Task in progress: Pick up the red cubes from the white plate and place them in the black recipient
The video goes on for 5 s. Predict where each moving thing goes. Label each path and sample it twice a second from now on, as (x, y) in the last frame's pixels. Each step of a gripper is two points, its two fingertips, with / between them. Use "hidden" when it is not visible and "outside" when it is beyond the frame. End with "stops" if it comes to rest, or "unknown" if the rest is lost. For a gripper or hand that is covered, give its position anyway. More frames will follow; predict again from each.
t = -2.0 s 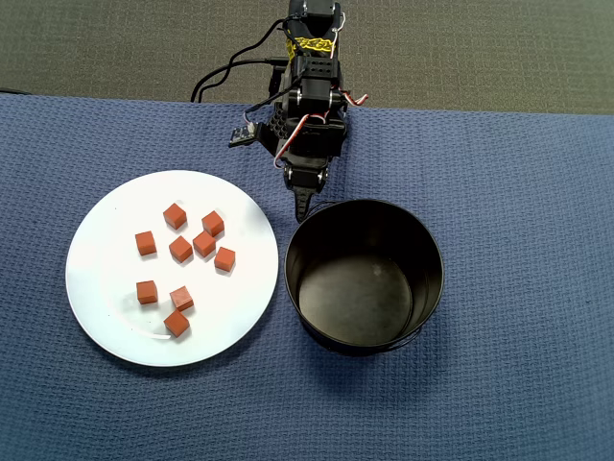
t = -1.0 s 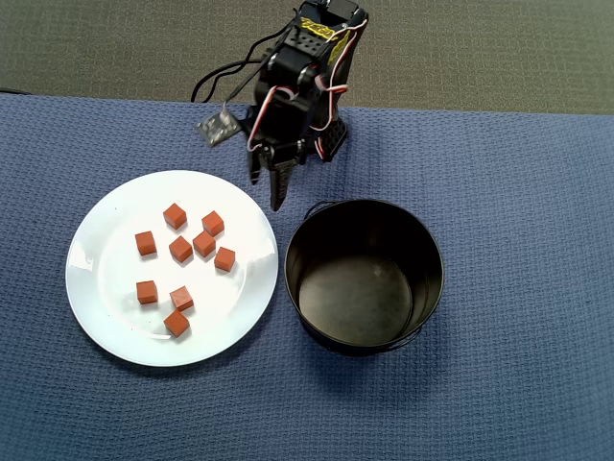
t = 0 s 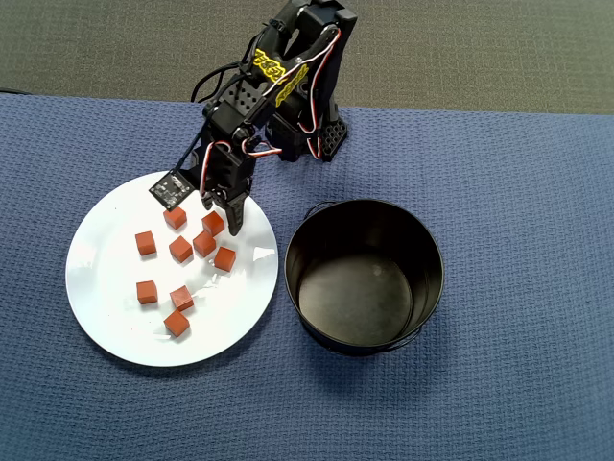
red cube: (213, 224) (206, 219) (237, 199) (337, 215) (375, 260) stops
gripper: (209, 215)/(224, 230) (201, 221)/(203, 223) (230, 205)/(231, 207) (330, 209)/(339, 216) (236, 228)/(252, 246) (200, 230)/(220, 249) (222, 236)/(248, 250) (225, 245)/(251, 256) (216, 252)/(241, 264) (208, 259)/(233, 271) (207, 263)/(231, 274)

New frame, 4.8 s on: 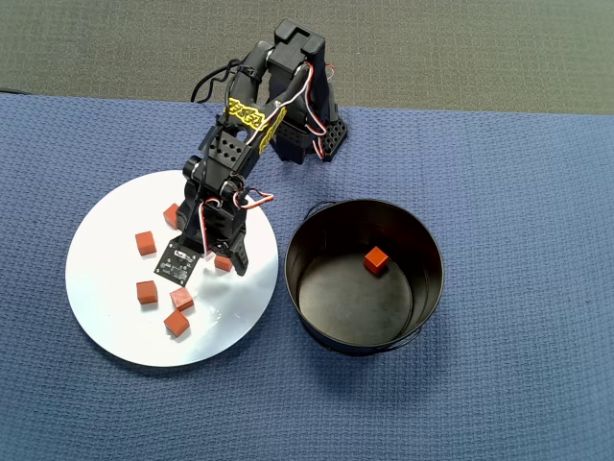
red cube: (375, 260) (375, 260) (375, 260) (375, 260) (375, 260) (382, 271) (388, 282) stops
red cube: (224, 259) (224, 259) (219, 259) (234, 251) (279, 244) (345, 282) (319, 312) (315, 317) stops
gripper: (206, 261)/(230, 273) (210, 261)/(233, 272) (212, 263)/(217, 265) (212, 264)/(214, 266) (275, 244)/(277, 246) (352, 256)/(355, 257) (263, 260)/(292, 284) (196, 247)/(218, 274) (190, 218)/(189, 240) (192, 221)/(179, 246) (209, 222)/(202, 250)

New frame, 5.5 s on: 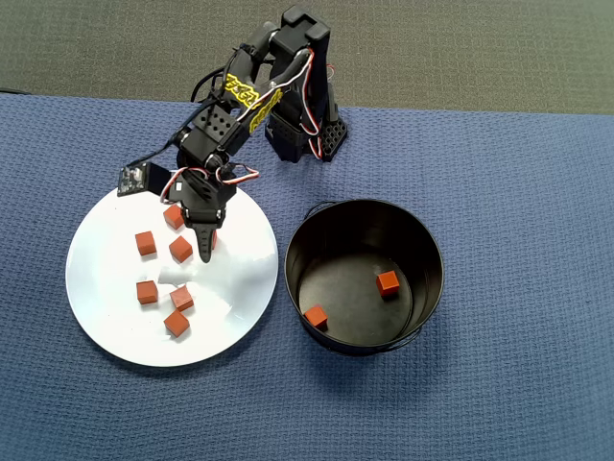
red cube: (207, 237) (207, 239) (204, 234) (255, 250) (319, 272) (370, 289) stops
red cube: (175, 216) (175, 216) (175, 216) (175, 216) (175, 216) (175, 216) (175, 216) (174, 216) (169, 213) (165, 210) (183, 206)
gripper: (211, 223)/(208, 252) (208, 228)/(208, 252) (204, 229)/(204, 232) (244, 241)/(244, 244) (341, 243)/(363, 271) (219, 227)/(252, 259) (193, 214)/(226, 244) (173, 199)/(206, 225) (163, 203)/(192, 228) (160, 211)/(164, 215) (175, 216)/(177, 219)

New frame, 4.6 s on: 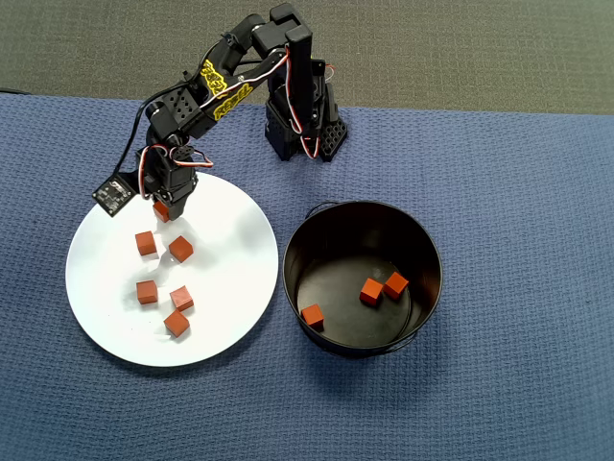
red cube: (371, 291) (371, 291) (371, 291) (361, 317) (354, 335) (352, 339) stops
red cube: (164, 209) (188, 205) (267, 194) (337, 237) (378, 262) stops
red cube: (180, 249) (180, 249) (180, 249) (180, 249) (180, 249) (180, 249) (180, 249) (180, 249) (180, 248) (176, 247) (193, 245)
gripper: (159, 211)/(161, 213) (184, 209)/(186, 212) (257, 199)/(260, 201) (344, 226)/(352, 229) (284, 233)/(314, 263) (198, 233)/(219, 269) (173, 235)/(210, 260) (170, 246)/(200, 271) (172, 250)/(197, 271) (170, 251)/(172, 253) (169, 244)/(170, 247)

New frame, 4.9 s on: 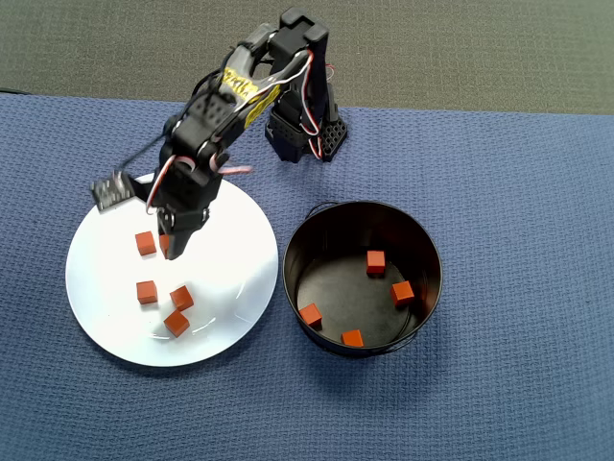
red cube: (170, 246) (286, 243) (365, 278) (379, 287) (379, 287) (379, 287) (379, 287) (379, 287) (379, 287) (380, 283) (381, 279)
red cube: (146, 243) (146, 243) (146, 243) (146, 243) (146, 243) (146, 243) (146, 243) (145, 245) (124, 230) (190, 253) (279, 287)
gripper: (164, 248)/(165, 251) (267, 250)/(268, 252) (302, 244)/(331, 269) (167, 225)/(177, 250) (161, 224)/(163, 249) (148, 226)/(145, 250) (143, 236)/(141, 254) (151, 243)/(151, 258) (130, 237)/(130, 240) (222, 245)/(222, 247) (326, 238)/(347, 261)

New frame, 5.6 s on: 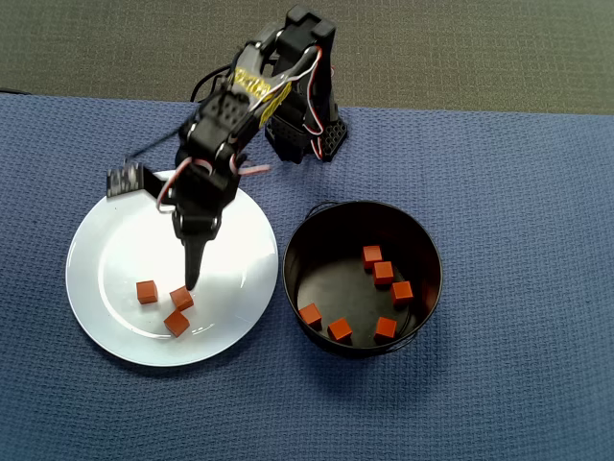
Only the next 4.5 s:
red cube: (181, 299) (181, 299) (181, 299) (181, 299) (181, 299) (172, 277) (253, 261) (329, 263) (363, 290) (390, 312)
gripper: (186, 251)/(187, 283) (190, 280)/(198, 309) (191, 286)/(199, 314) (181, 289)/(193, 315) (176, 291)/(187, 311) (172, 286)/(173, 289) (209, 244)/(209, 247) (316, 248)/(341, 273) (202, 261)/(208, 297) (190, 292)/(211, 325)

